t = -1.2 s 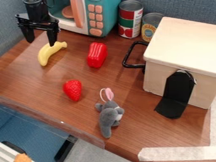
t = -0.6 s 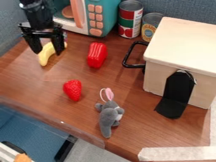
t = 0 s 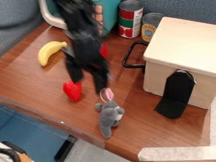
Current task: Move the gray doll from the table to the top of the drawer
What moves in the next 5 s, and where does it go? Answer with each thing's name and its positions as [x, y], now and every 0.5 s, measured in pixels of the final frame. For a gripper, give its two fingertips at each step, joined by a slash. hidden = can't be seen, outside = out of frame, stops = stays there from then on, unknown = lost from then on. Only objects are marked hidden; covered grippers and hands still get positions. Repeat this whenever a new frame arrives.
gray plush bunny: [109, 115] [111, 121] [107, 119] [103, 112] [105, 113] [107, 113] [106, 114] [104, 116] [98, 113] [123, 70] [170, 33]
black robot gripper: [76, 82]/[99, 93] [104, 107]/[124, 121] [113, 111]/[126, 120] [114, 91]/[124, 97] [121, 71]/[131, 76] [121, 62]/[134, 69] [104, 93]/[125, 107] [105, 110]/[122, 124] [104, 107]/[112, 112] [130, 61]/[138, 64] [176, 21]/[187, 25]

